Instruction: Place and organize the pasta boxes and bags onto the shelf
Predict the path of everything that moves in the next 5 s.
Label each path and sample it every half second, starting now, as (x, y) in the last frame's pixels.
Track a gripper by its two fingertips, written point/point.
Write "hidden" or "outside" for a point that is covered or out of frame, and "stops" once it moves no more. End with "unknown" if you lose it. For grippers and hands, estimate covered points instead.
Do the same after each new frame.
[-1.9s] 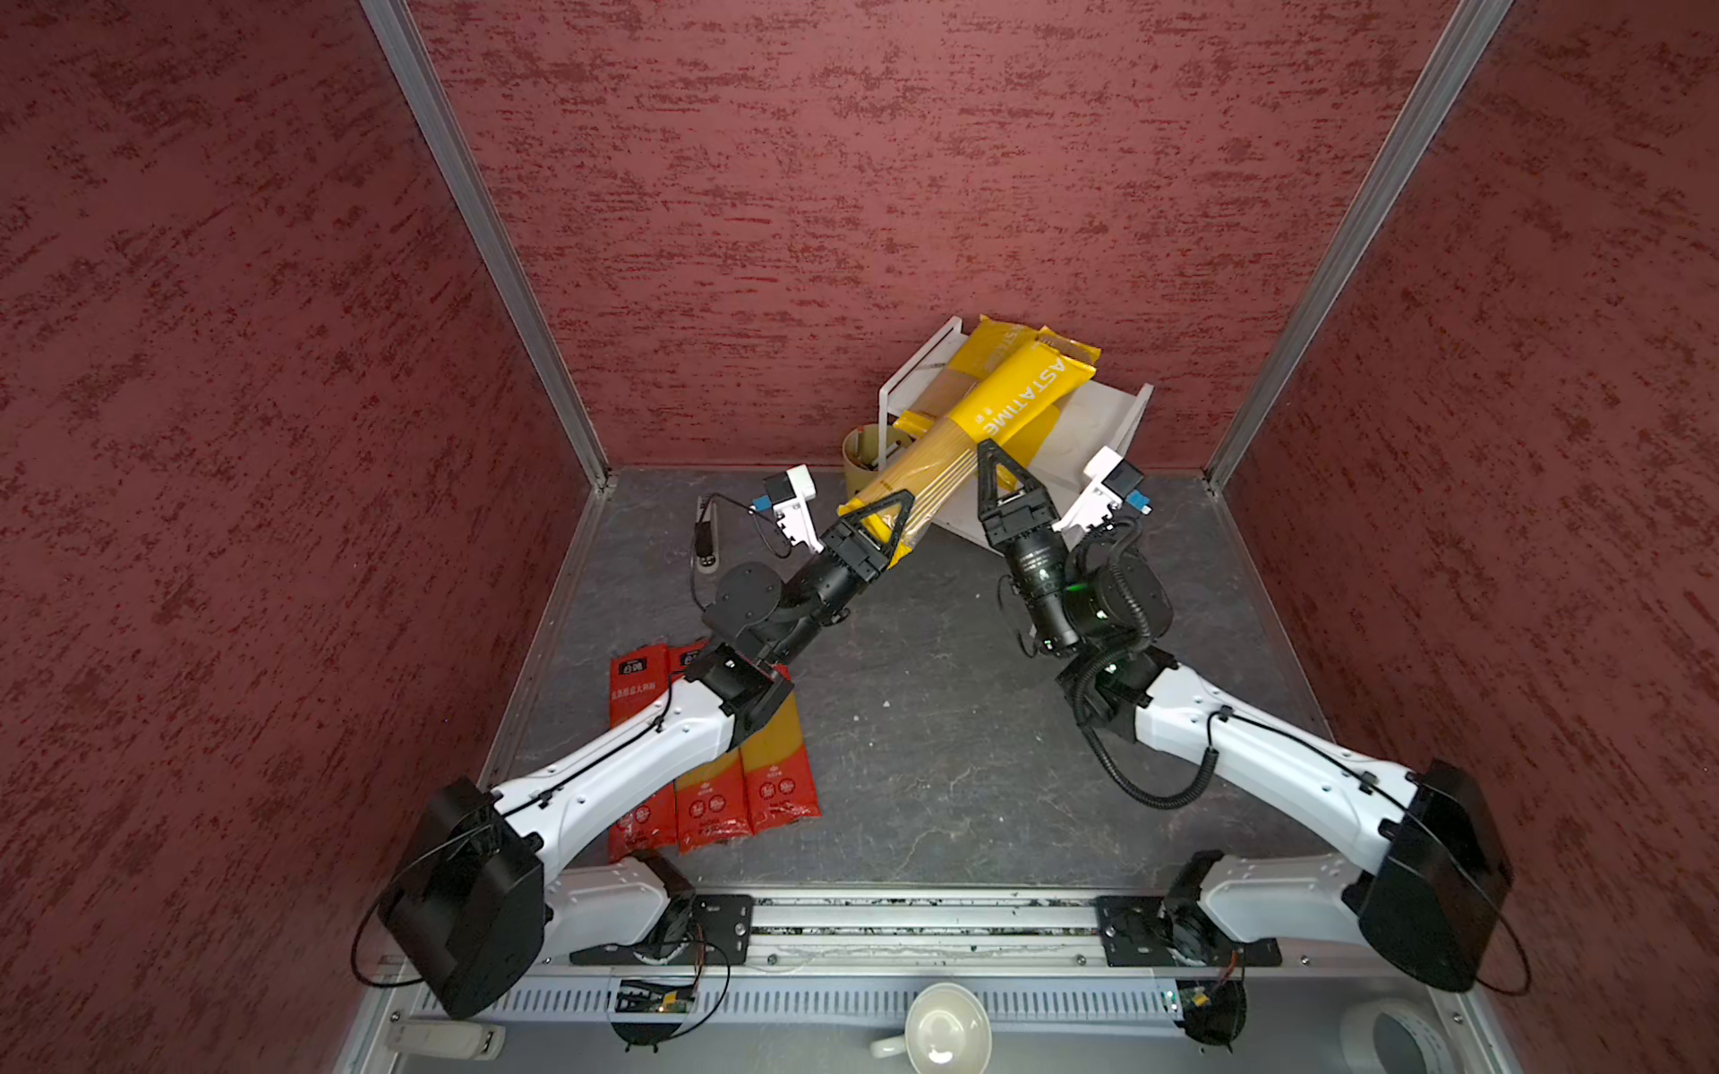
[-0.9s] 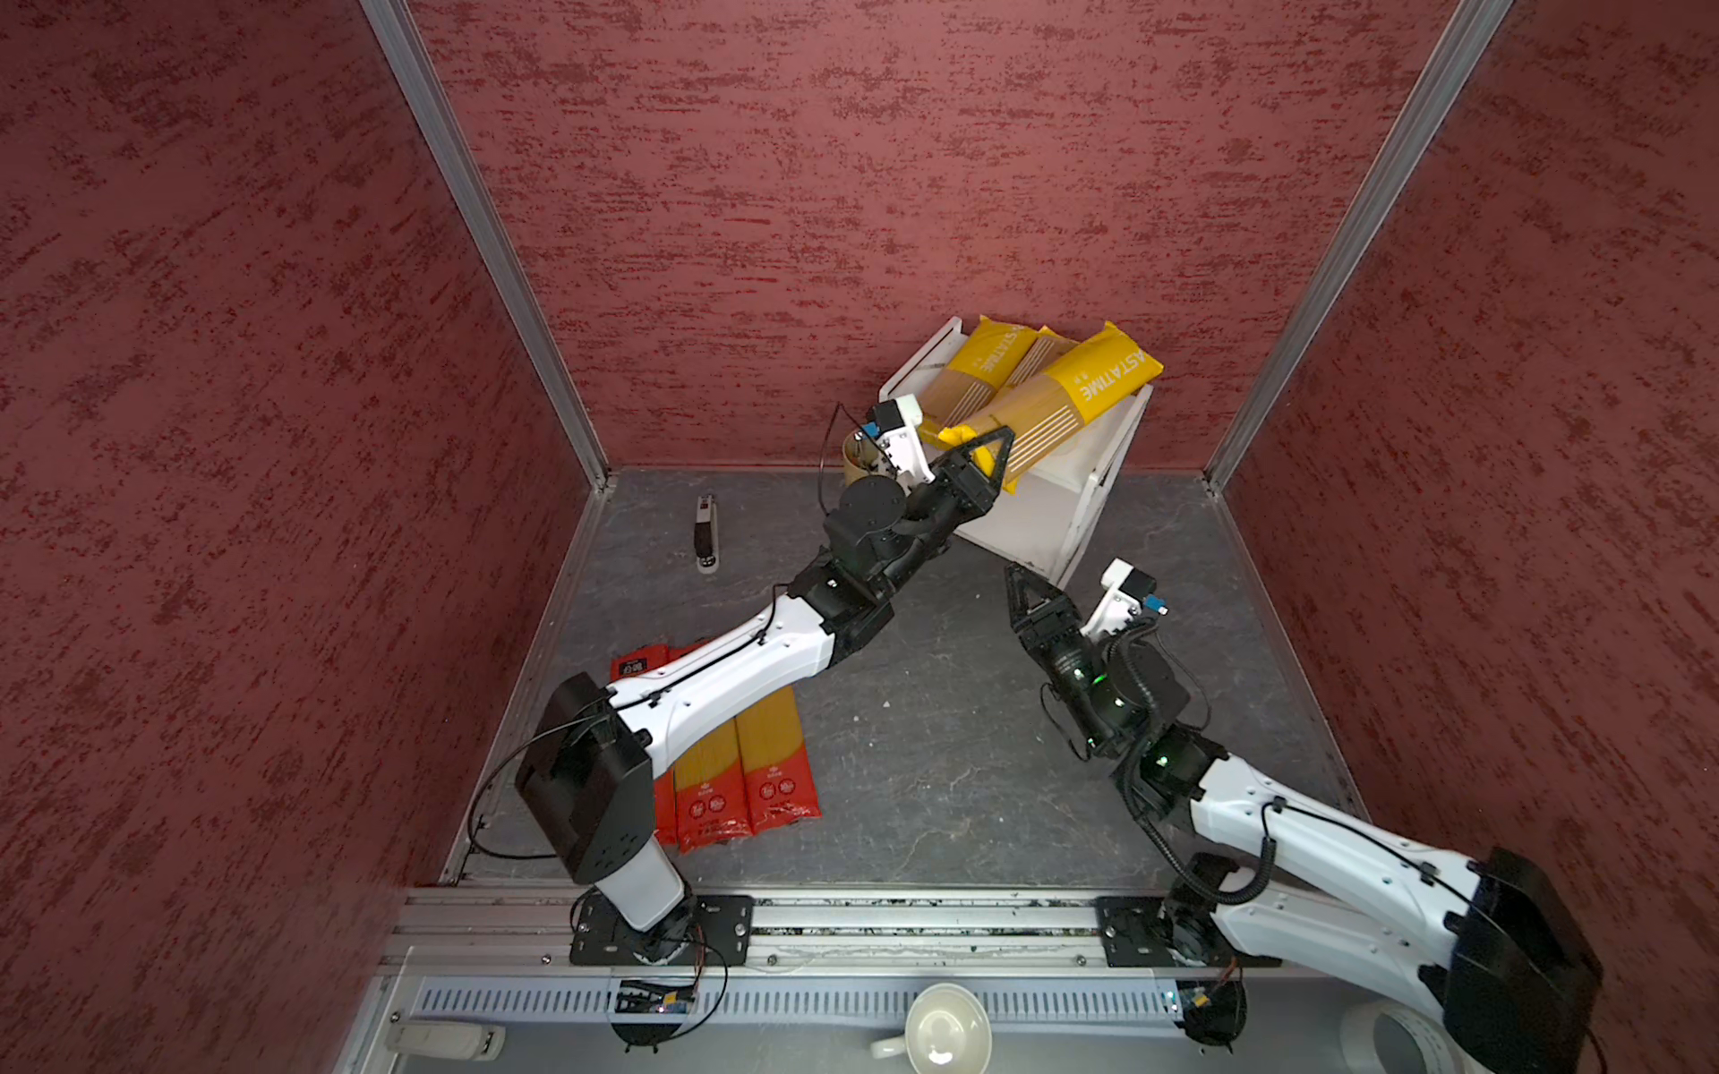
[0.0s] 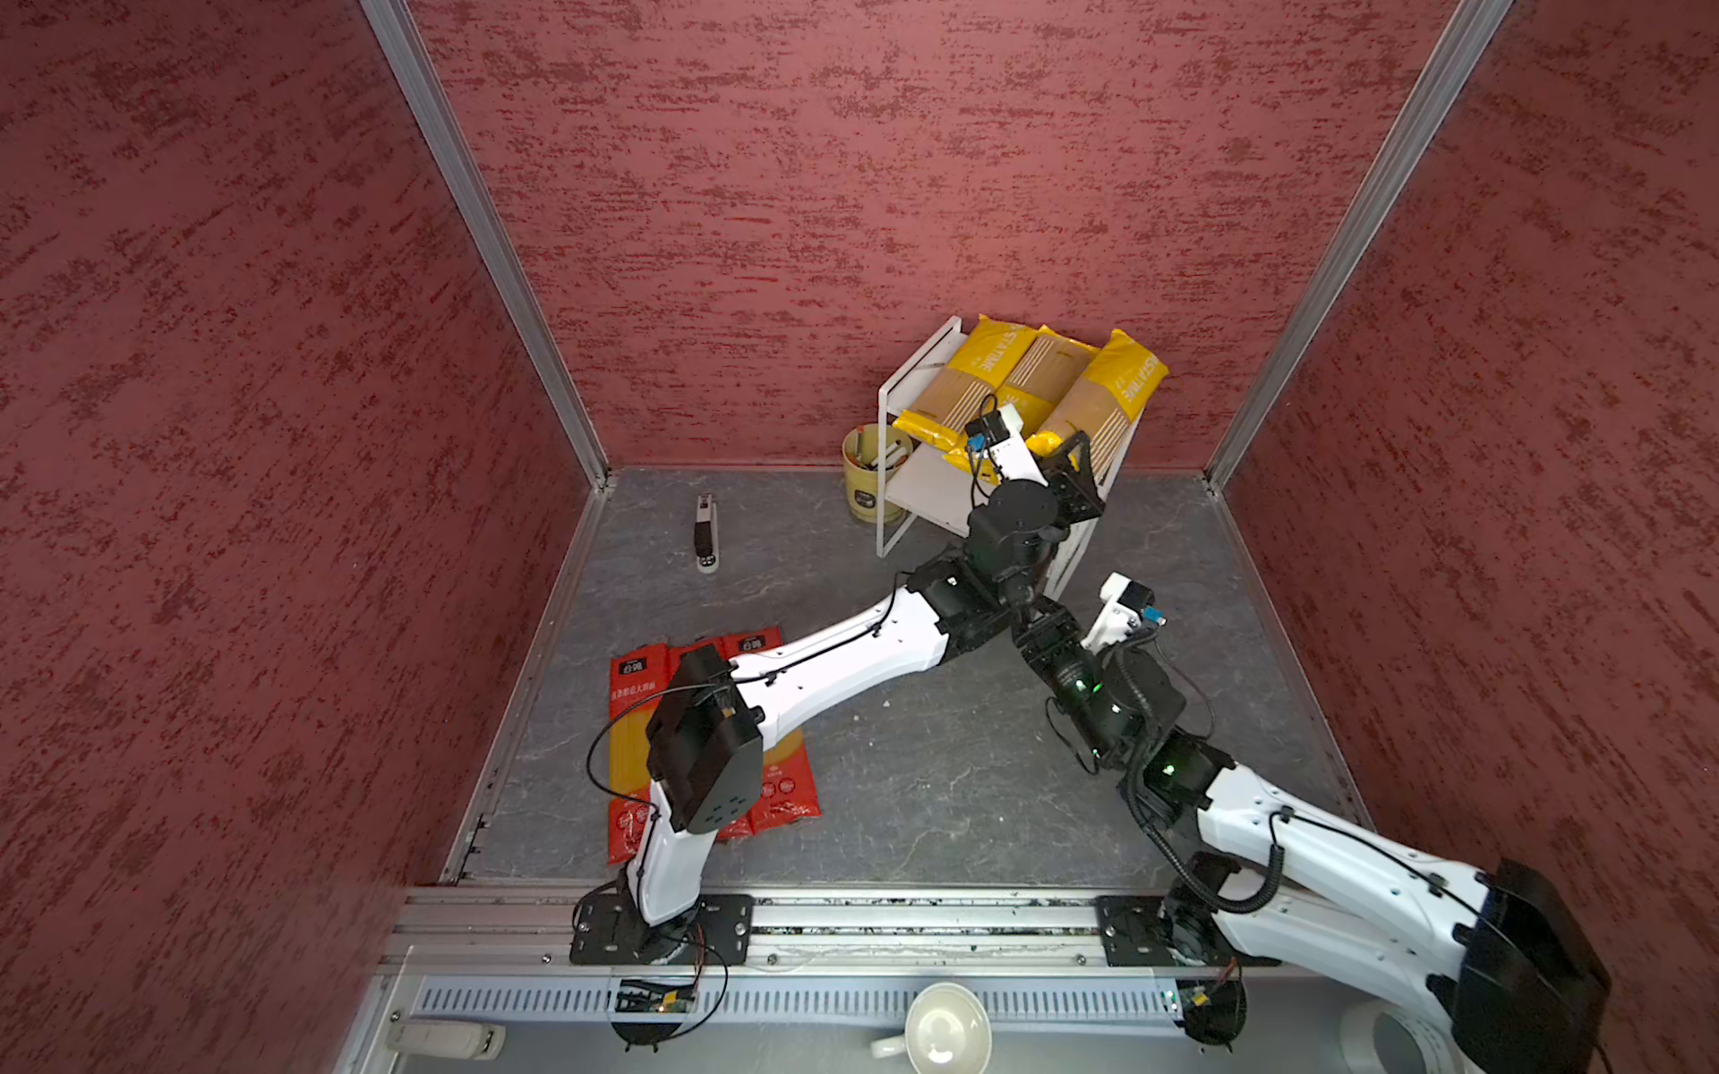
yellow spaghetti bag: (1099, 405) (1053, 395) (1080, 414) (1087, 425) stops
robot's left gripper: (1069, 437)/(1082, 432) (1045, 422)/(1058, 416) (1064, 472)/(1098, 456) (971, 480)/(1016, 446) (967, 495)/(1004, 469) (973, 474)/(996, 456) (978, 453)/(990, 443) (934, 480)/(965, 461) (797, 601)/(838, 585) (750, 681)/(791, 661) (747, 689)/(787, 667)
robot's right gripper: (1011, 585)/(1023, 600) (1011, 586)/(1022, 600) (1006, 589)/(1018, 604) (1007, 590)/(1018, 605) (1023, 551)/(1035, 570) (1034, 494)/(1042, 517) (1033, 483)/(1034, 493) (994, 497)/(1001, 511) (859, 609)/(878, 615) (798, 692)/(816, 695) (780, 708)/(800, 712)

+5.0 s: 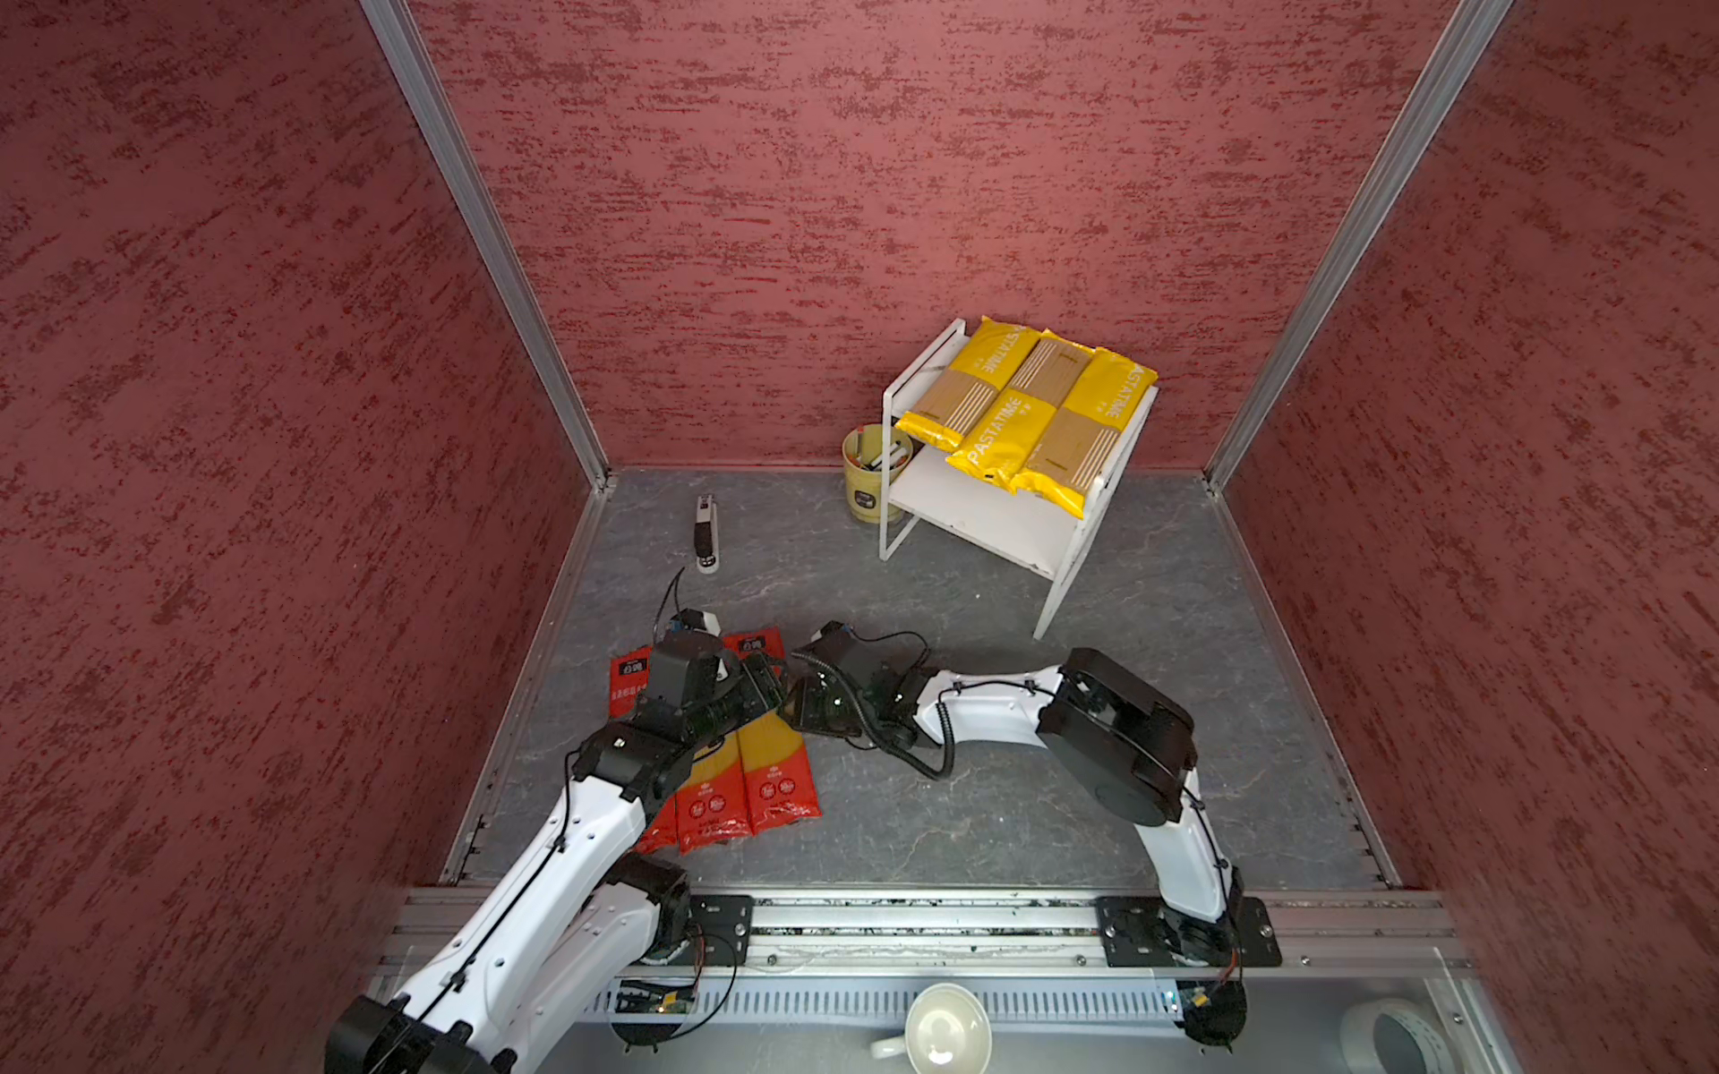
red spaghetti bag: (768, 728) (768, 728) (818, 725) (867, 722) (870, 722) (863, 720) (869, 702) (877, 694) (883, 697) (889, 701) (886, 683)
robot's left gripper: (747, 689)/(787, 667) (762, 687)/(800, 665) (768, 685)/(807, 665) (779, 689)/(817, 671) (804, 722)/(846, 704) (804, 687)/(845, 664) (811, 689)/(850, 665) (819, 694)/(859, 672) (826, 694)/(867, 672) (845, 694)/(888, 674) (812, 691)/(852, 663)
robot's right gripper: (780, 708)/(800, 712) (785, 709)/(788, 710) (882, 716)/(885, 717) (891, 691)/(909, 707) (885, 688)/(900, 701) (881, 687)/(883, 691) (886, 668)/(887, 670) (893, 658)/(894, 660) (897, 657)/(899, 660) (907, 673)/(909, 675) (906, 657)/(907, 659)

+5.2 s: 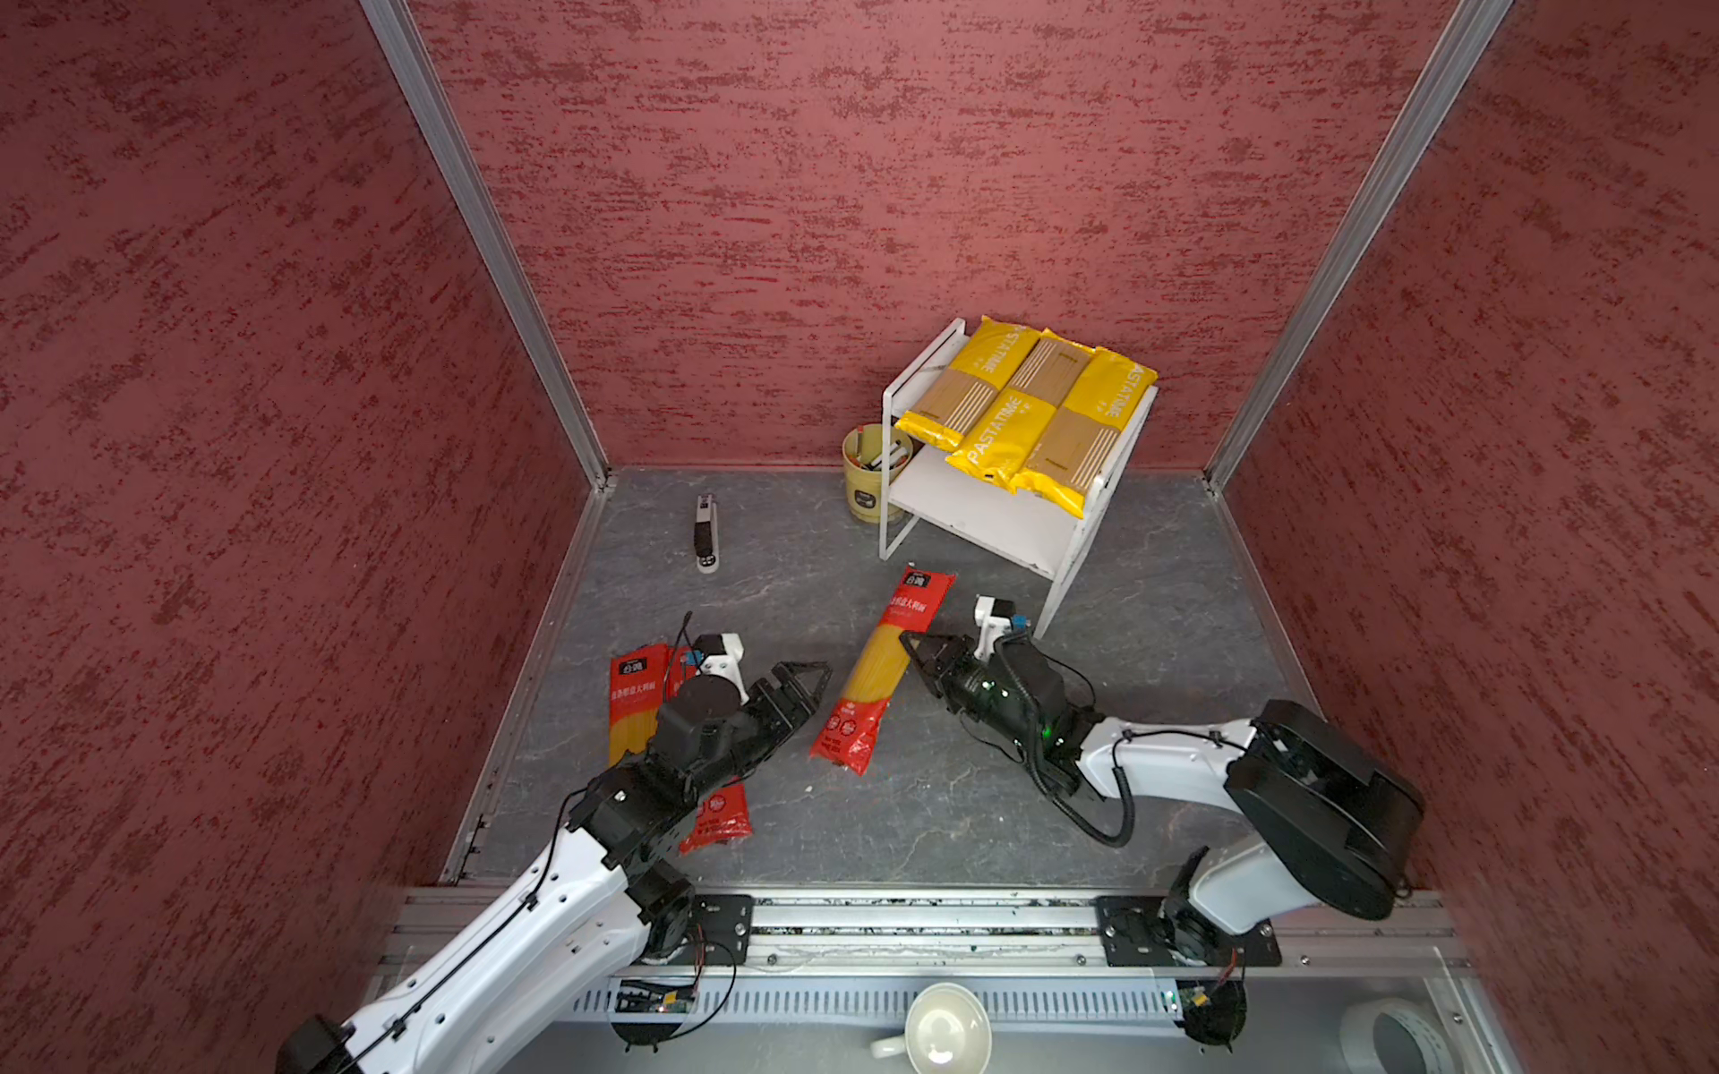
red spaghetti bag: (881, 666) (893, 626) (899, 609) (905, 596) (911, 583) (928, 561) (950, 535) (976, 505) (988, 494) (981, 492) (953, 484)
robot's left gripper: (797, 702)/(830, 670) (804, 707)/(831, 669) (839, 689)/(860, 651) (844, 645)/(854, 624) (850, 625)/(855, 614) (873, 577)/(877, 569) (889, 555)/(893, 550) (927, 513)/(931, 509) (935, 517)/(939, 512) (927, 521)/(931, 517) (903, 517)/(907, 513)
robot's right gripper: (903, 635)/(904, 637) (915, 599)/(915, 601) (919, 584)/(919, 586) (927, 571)/(927, 573) (938, 568)/(938, 570) (964, 550)/(964, 555) (977, 555)/(975, 568) (990, 598)/(992, 613) (981, 614)/(987, 630) (945, 612)/(955, 627) (935, 626)/(947, 641)

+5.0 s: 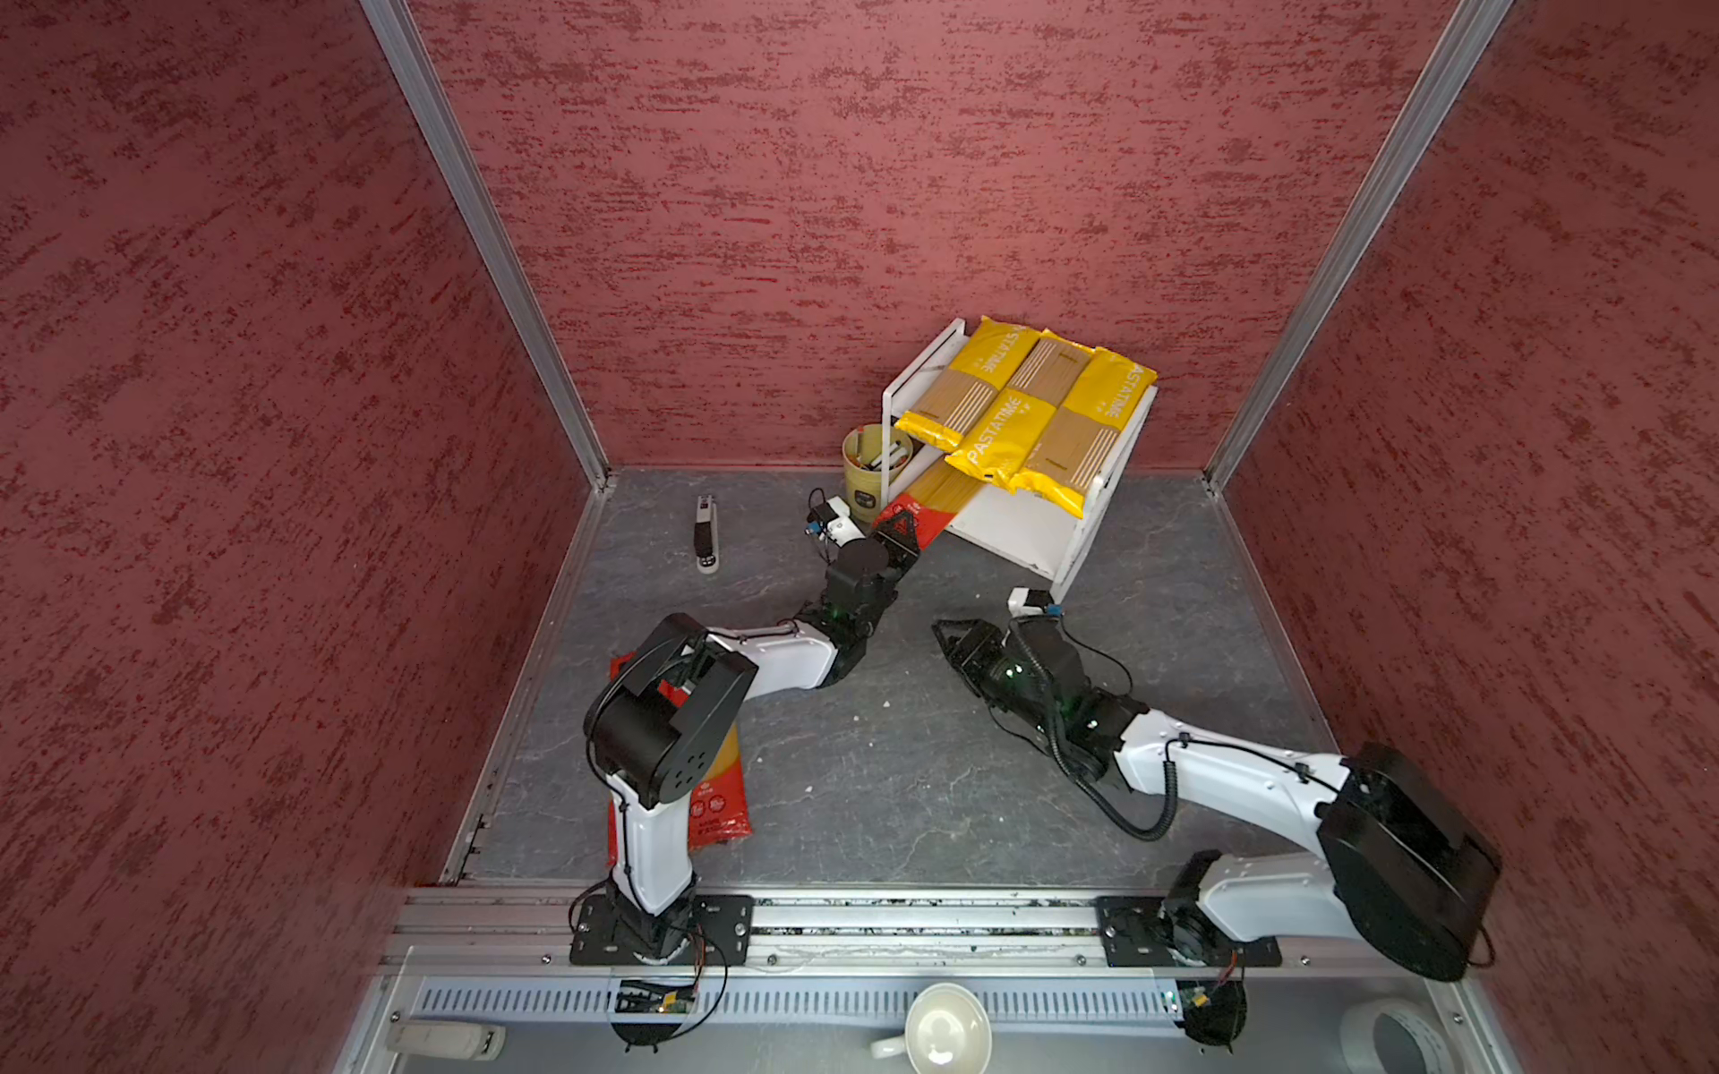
robot's left gripper: (903, 517)/(907, 513) (896, 530)/(915, 506) (889, 546)/(907, 522) (913, 533)/(915, 530) (906, 526)/(907, 524) (888, 550)/(911, 522) (795, 632)/(831, 606) (683, 682)/(722, 648) (690, 682)/(728, 648) (702, 676)/(739, 644) (733, 663)/(772, 636)
robot's right gripper: (935, 626)/(947, 641) (933, 626)/(944, 641) (936, 630)/(946, 645) (936, 627)/(947, 643) (936, 627)/(947, 643) (925, 620)/(937, 634) (835, 663)/(854, 668) (724, 713)/(749, 712) (695, 720)/(719, 721) (717, 713)/(722, 714) (779, 687)/(781, 688)

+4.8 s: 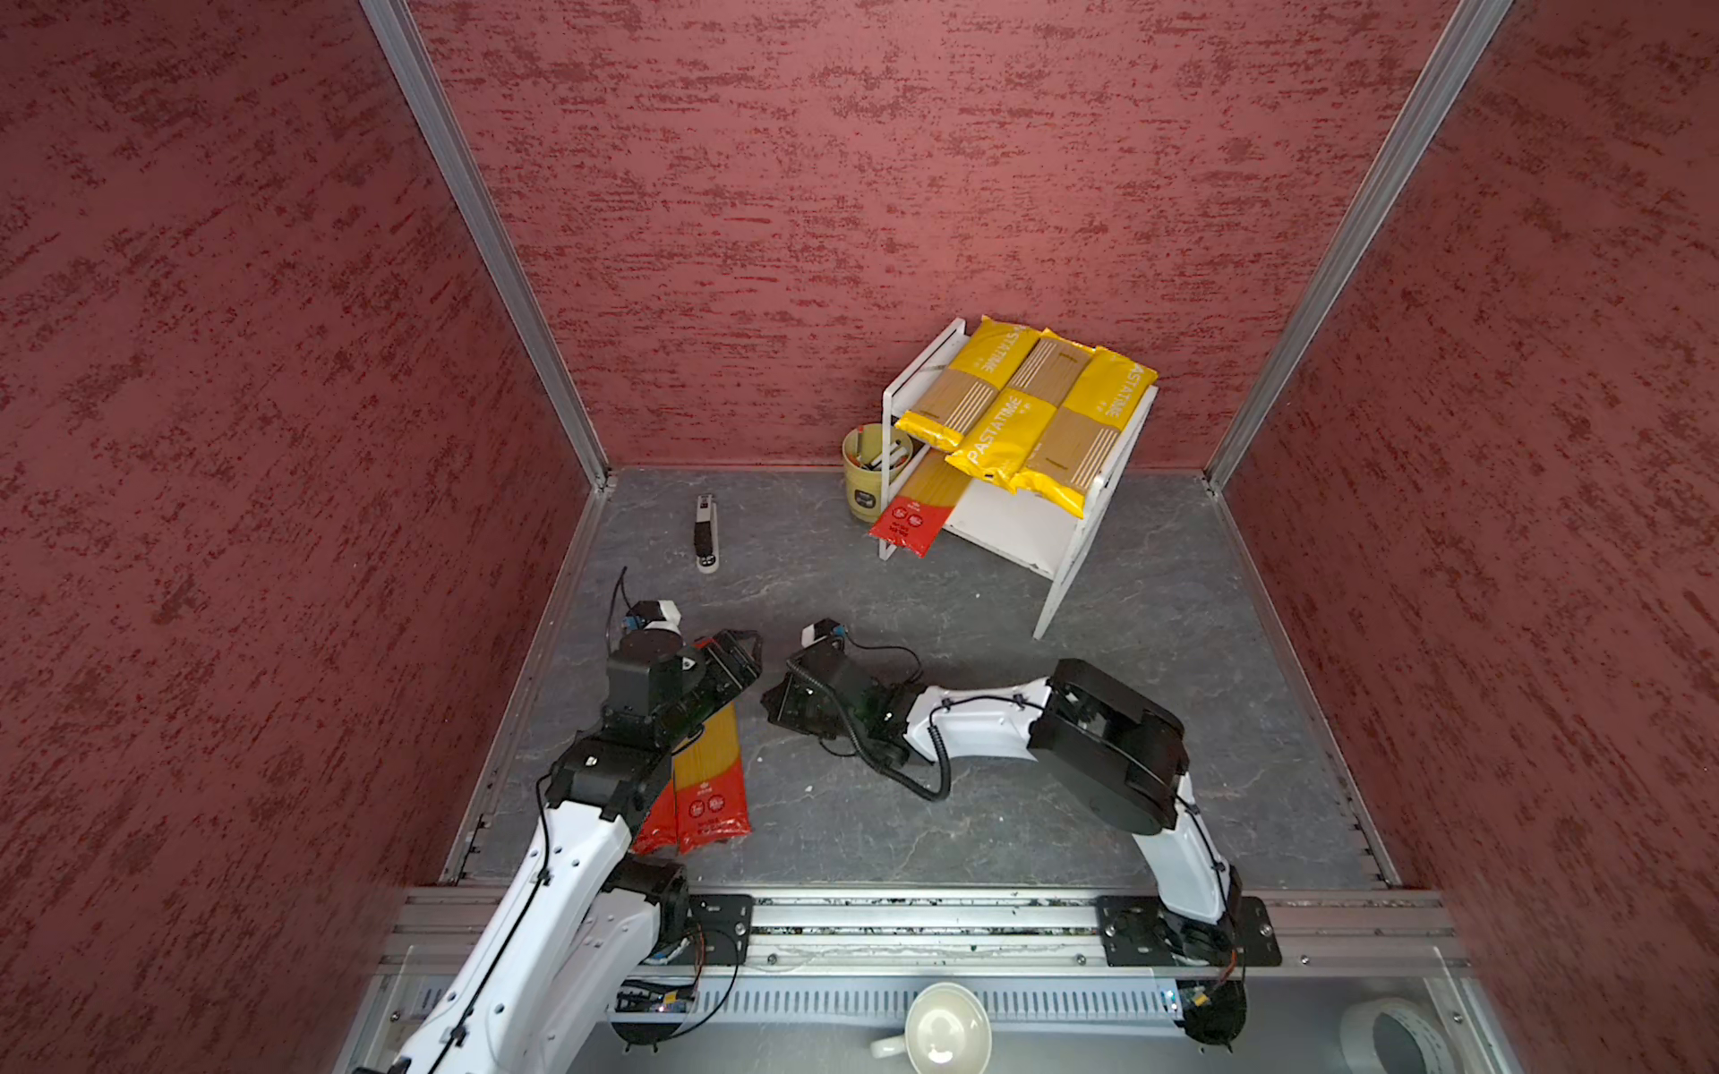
red spaghetti bag: (706, 741) (706, 741) (706, 741) (704, 738) (814, 714) (835, 714) (835, 714) (831, 713) (818, 708) (831, 691) (831, 647)
robot's left gripper: (723, 667)/(760, 638) (725, 657)/(766, 631) (707, 662)/(747, 634) (712, 663)/(751, 635) (773, 659)/(816, 638) (769, 655)/(812, 633) (763, 660)/(803, 636) (738, 700)/(774, 671) (733, 704)/(768, 673) (718, 686)/(750, 651) (736, 700)/(758, 656)
robot's right gripper: (767, 694)/(769, 695) (769, 698)/(775, 701) (721, 727)/(741, 734) (719, 726)/(723, 728) (821, 705)/(824, 707) (850, 706)/(867, 715) (849, 697)/(875, 710) (832, 704)/(855, 718) (825, 702)/(828, 704) (834, 681)/(836, 683) (839, 649)/(841, 650)

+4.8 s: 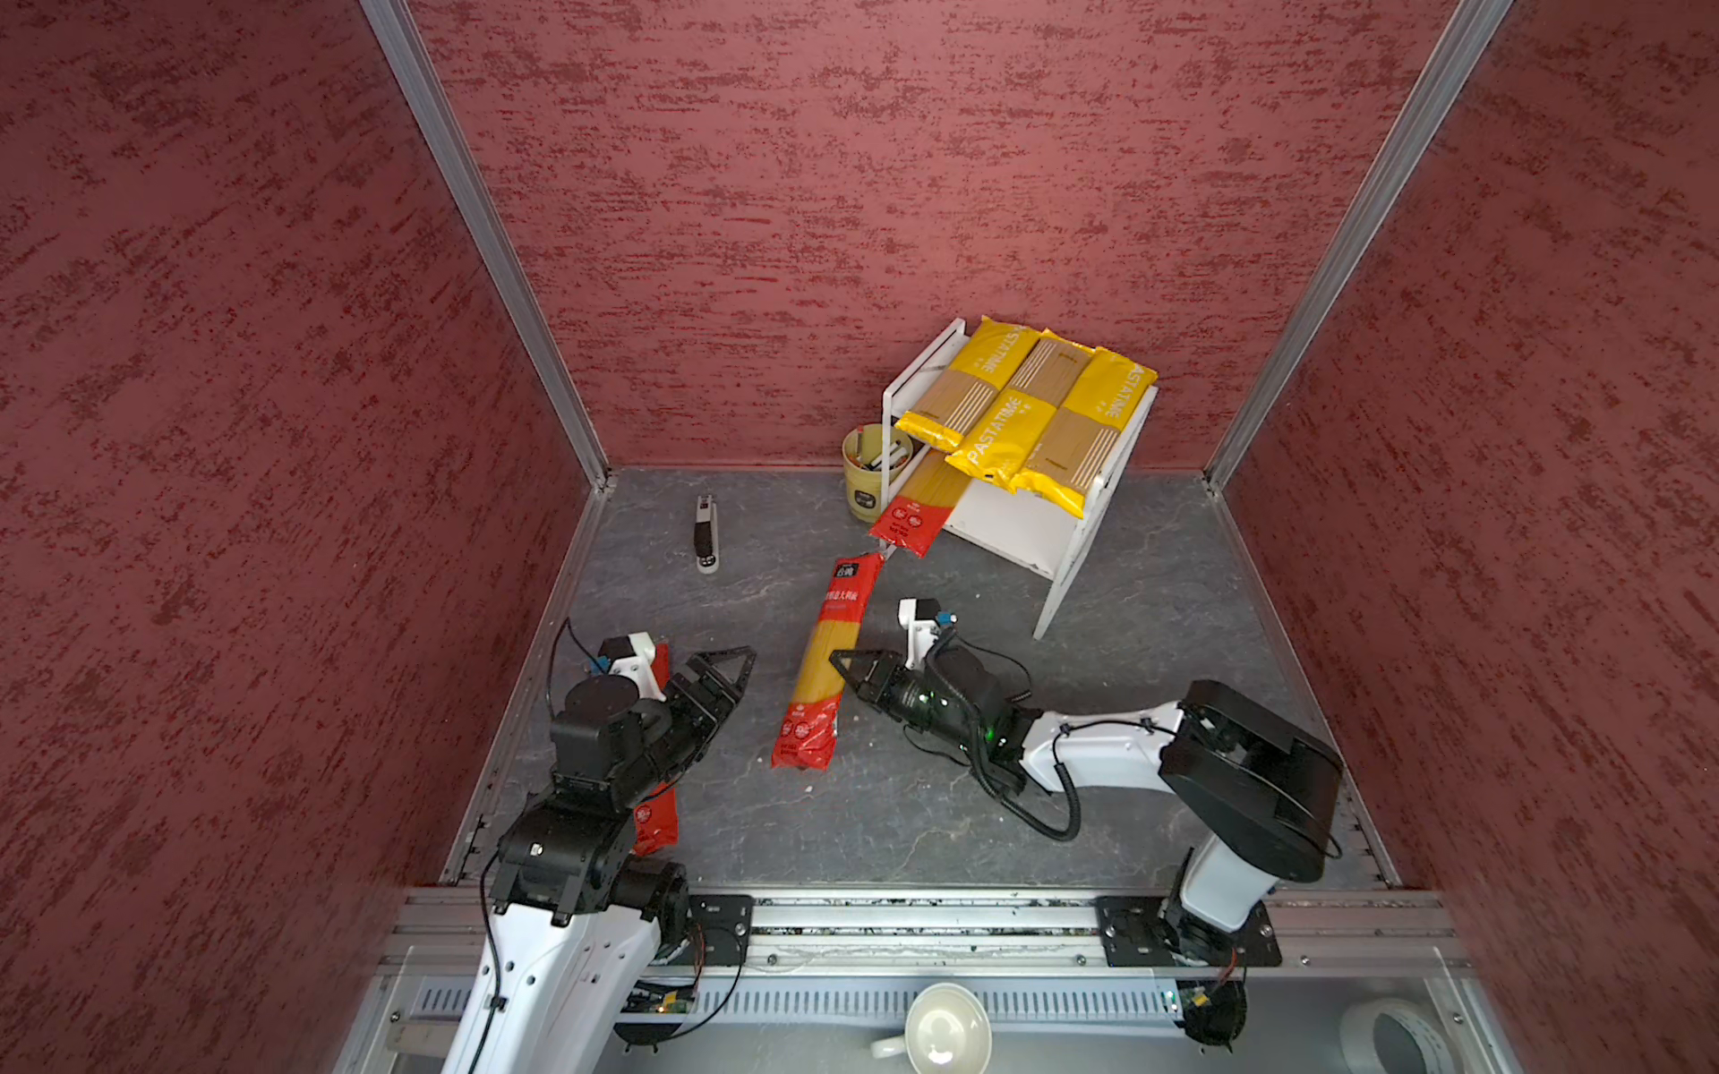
red spaghetti bag: (827, 661) (838, 620) (869, 597) (900, 574) (945, 547) (971, 542) (976, 531) (985, 509) stops
robot's left gripper: (727, 694)/(753, 653) (769, 713)/(788, 672) (814, 694)/(831, 656) (823, 632)/(833, 598) (880, 570)/(883, 560) (907, 569)/(909, 564) (926, 581)/(928, 577) (946, 531)/(948, 527) (958, 555)/(969, 534) (915, 573)/(939, 539) (758, 650)/(796, 618)
robot's right gripper: (833, 655)/(834, 656) (846, 614)/(847, 616) (861, 581)/(862, 582) (895, 579)/(895, 581) (956, 541)/(956, 542) (975, 562)/(976, 573) (991, 597)/(995, 616) (1007, 625)/(1017, 645) (1007, 636)/(1018, 655) (1001, 638)/(1011, 657) (910, 656)/(925, 665)

